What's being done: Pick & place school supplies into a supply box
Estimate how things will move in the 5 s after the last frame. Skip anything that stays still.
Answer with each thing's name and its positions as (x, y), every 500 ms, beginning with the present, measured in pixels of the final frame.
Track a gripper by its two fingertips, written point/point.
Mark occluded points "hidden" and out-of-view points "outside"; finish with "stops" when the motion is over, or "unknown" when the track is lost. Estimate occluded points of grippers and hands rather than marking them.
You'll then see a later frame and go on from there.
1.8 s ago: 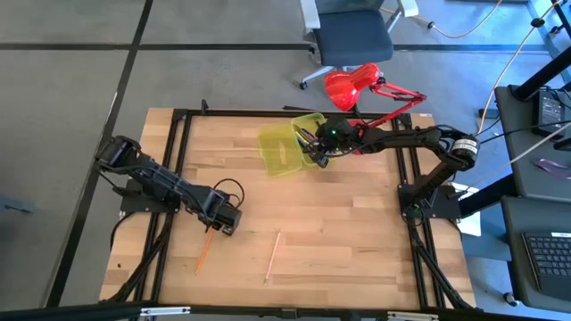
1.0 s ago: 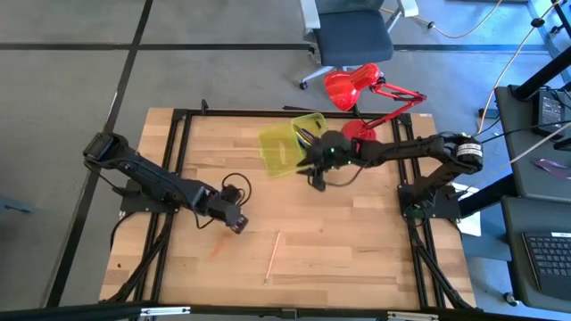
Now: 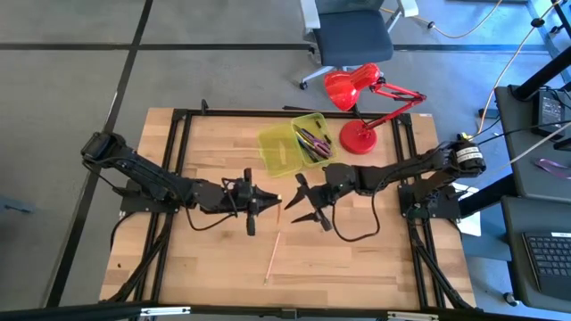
orange pencil: (278, 210) (281, 206) (283, 203) (282, 202) (284, 197) (295, 171) (306, 145) (308, 142) (310, 141) stops
yellow-green supply box with hinged lid: (296, 144) (296, 144) (296, 144) (296, 144) (296, 144) (296, 144) (296, 144) (297, 145) (301, 147) (306, 150) (307, 150)
robot's left gripper: (281, 198)/(281, 199) (282, 197)/(282, 199) (281, 194)/(281, 196) (281, 195)/(281, 197) (280, 187)/(281, 197) (278, 195)/(279, 208) (273, 213)/(273, 225) stops
robot's right gripper: (291, 222)/(285, 210) (285, 216)/(281, 204) (284, 214)/(281, 205) (282, 209)/(282, 208) (282, 207)/(281, 206) (285, 194)/(285, 192) (303, 157)/(304, 156) (308, 138)/(309, 137) (311, 142)/(311, 141) (316, 144)/(317, 142) (317, 145)/(318, 143)

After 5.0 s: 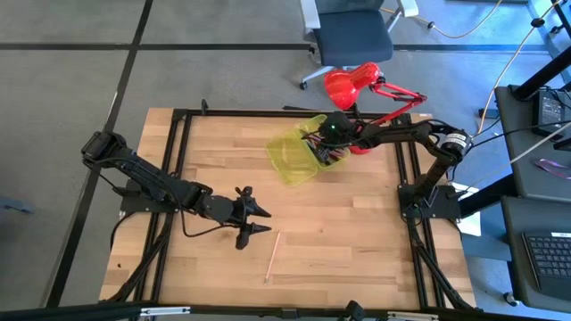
robot's left gripper: (272, 217)/(271, 228) (271, 219)/(271, 230) (269, 237)/(272, 247) (273, 245)/(279, 254) (267, 247)/(272, 254) (266, 248)/(266, 249) (269, 245)/(269, 245) (286, 239)/(286, 239) (293, 233)/(293, 233) stops
robot's right gripper: (317, 145)/(318, 143) (311, 150)/(312, 147) (302, 185)/(302, 182) (310, 184)/(310, 181) (314, 186)/(314, 183) (322, 183)/(322, 180) (320, 206)/(319, 203) (322, 218)/(321, 215) (308, 232)/(307, 229) (305, 233)/(305, 230) (305, 235)/(303, 225)

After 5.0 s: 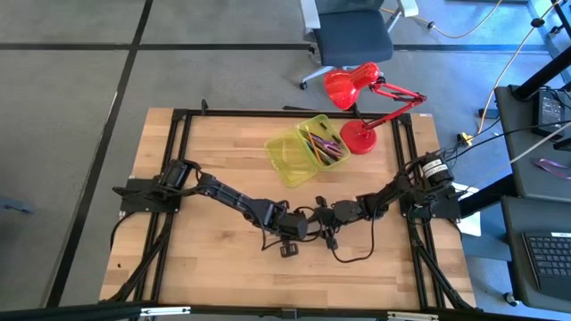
robot's left gripper: (294, 231)/(294, 232) (298, 230)/(298, 231) (298, 228)/(299, 228) (298, 227)/(298, 229) (288, 211)/(289, 215) (283, 210)/(283, 214) (281, 197)/(282, 200) (281, 197)/(282, 200) (278, 199)/(279, 201) (273, 191)/(273, 191) (284, 187)/(284, 187)
robot's right gripper: (305, 235)/(303, 225) (303, 234)/(301, 224) (303, 230)/(302, 227) (303, 230)/(303, 229) (308, 217)/(308, 216) (322, 165)/(323, 164) (331, 146)/(331, 146) (329, 149)/(330, 148) (327, 151)/(330, 148) (322, 150)/(326, 147) (317, 158)/(319, 154)

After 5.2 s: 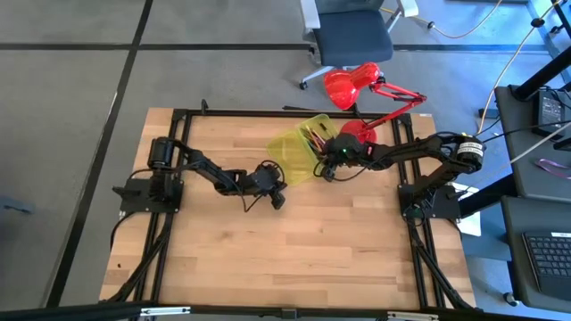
robot's left gripper: (286, 185)/(287, 185) (287, 183)/(287, 183) (287, 182)/(287, 182) (287, 183)/(287, 183) (287, 183)/(287, 183) (288, 184)/(288, 184) (291, 189)/(291, 189) (292, 198)/(292, 198) (287, 197)/(287, 197) stops
robot's right gripper: (316, 159)/(319, 155) (315, 163)/(316, 158) (316, 179)/(315, 174) (314, 183)/(315, 177) (311, 179)/(313, 175) (303, 183)/(305, 179) (302, 180)/(305, 176) (299, 175)/(302, 170) (296, 190)/(298, 185) (302, 176)/(306, 172) (300, 166)/(304, 162)

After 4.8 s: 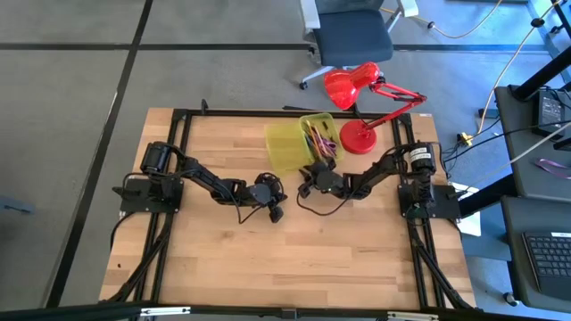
yellow-green supply box with hinged lid: (304, 143) (303, 141) (305, 139) (306, 138) (305, 138) (310, 136) (316, 134) (320, 135) (321, 136) (323, 138) (323, 142)
robot's left gripper: (287, 197)/(287, 197) (282, 191)/(282, 191) (279, 177)/(279, 177) (278, 165)/(278, 165) (275, 159)/(275, 159) (280, 145)/(280, 145) (300, 139)/(300, 139) (308, 135)/(308, 135) (313, 141)/(313, 141) (311, 142)/(311, 142) (304, 149)/(304, 150)
robot's right gripper: (299, 170)/(302, 167) (302, 164)/(306, 161) (302, 163)/(307, 160) (302, 161)/(306, 158) (298, 165)/(302, 162) (297, 165)/(301, 162) (296, 172)/(299, 167) (292, 205)/(292, 199) (294, 215)/(294, 210) (297, 216)/(297, 210) (321, 199)/(322, 194)

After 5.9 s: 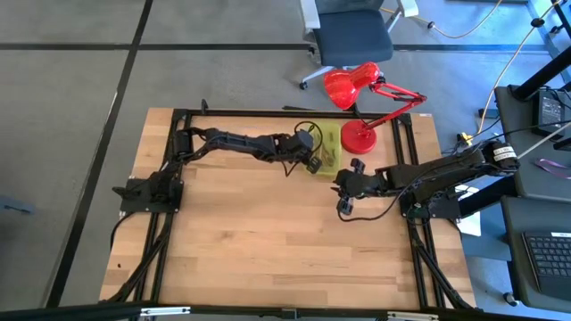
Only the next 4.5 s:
robot's left gripper: (309, 156)/(310, 156) (313, 151)/(313, 151) (297, 158)/(297, 158) (303, 160)/(303, 160) (297, 158)/(297, 159) (294, 173)/(294, 174) (266, 173)/(266, 174) (246, 176)/(246, 177) (237, 169)/(237, 169) (236, 164)/(236, 164)
robot's right gripper: (331, 188)/(333, 183) (333, 193)/(334, 188) (341, 201)/(342, 195) (341, 201)/(342, 196) (341, 204)/(342, 198) (343, 216)/(342, 210) (352, 223)/(350, 217) (358, 220)/(355, 215) (363, 214)/(360, 208) (364, 203)/(361, 198)

